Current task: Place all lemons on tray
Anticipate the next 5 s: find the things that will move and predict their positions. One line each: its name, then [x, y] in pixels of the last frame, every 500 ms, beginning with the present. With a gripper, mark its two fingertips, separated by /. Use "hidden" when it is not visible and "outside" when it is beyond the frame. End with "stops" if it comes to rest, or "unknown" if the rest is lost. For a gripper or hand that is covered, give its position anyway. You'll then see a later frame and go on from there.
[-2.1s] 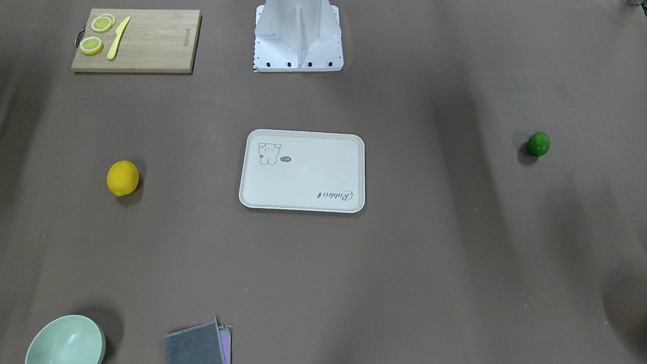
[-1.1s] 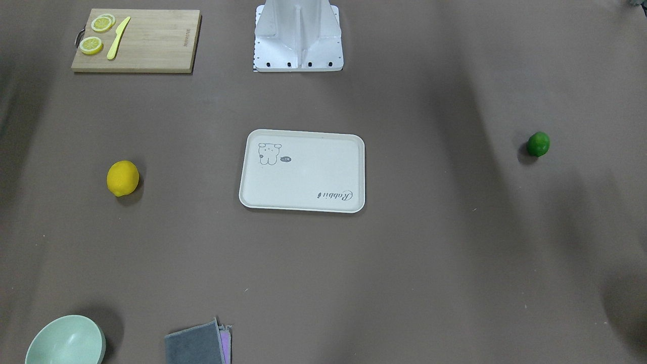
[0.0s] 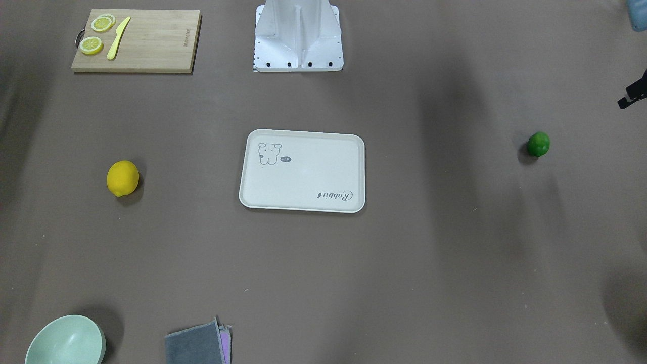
yellow lemon: [122, 178] [122, 178] [122, 178] [122, 178] [122, 178] [122, 178] [121, 179] [120, 180] [147, 177] [181, 174] [220, 172]
green lime: [538, 144] [538, 144] [538, 144] [538, 143] [536, 141] [534, 138] [526, 151] [517, 168] [481, 183] [441, 194] [404, 187]
robot's left gripper: outside/[620, 106] [594, 123]/[562, 124] [574, 138]/[543, 137] [557, 141]/[527, 140] [543, 144]/[524, 143] [537, 137]/[521, 137] [534, 141]/[517, 141] [521, 162]/[500, 164] [501, 173]/[479, 176] [445, 187]/[422, 191] [386, 172]/[363, 175]
robot's right gripper: outside outside [19, 167]/outside [106, 163]/[68, 163] [131, 161]/[94, 162] [139, 163]/[102, 165] [142, 170]/[106, 172] [139, 175]/[110, 177] [134, 173]/[108, 175] [206, 168]/[181, 169] [278, 165]/[254, 167]

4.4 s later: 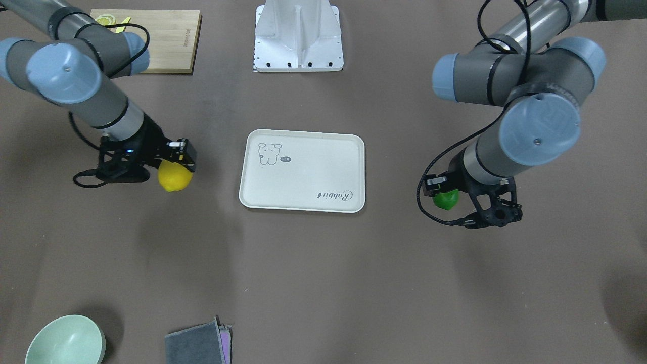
yellow lemon: [175, 174] [214, 172] [254, 170] [275, 169] stops
green lime: [446, 195] [409, 188] [372, 180] [347, 177] [340, 179] stops
robot's left gripper: [453, 187]/[430, 190] [393, 174]/[370, 177] [363, 167]/[341, 169] [358, 167]/[336, 169] [349, 172]/[329, 175] [354, 169]/[321, 174] [415, 178]/[379, 183] [545, 184]/[507, 187] outside/[627, 172] outside outside
robot's right gripper: [193, 170]/[167, 171] [272, 166]/[248, 167] [286, 163]/[261, 164] [273, 171]/[238, 171] [180, 177]/[144, 176] [80, 180]/[39, 178] outside outside outside stops

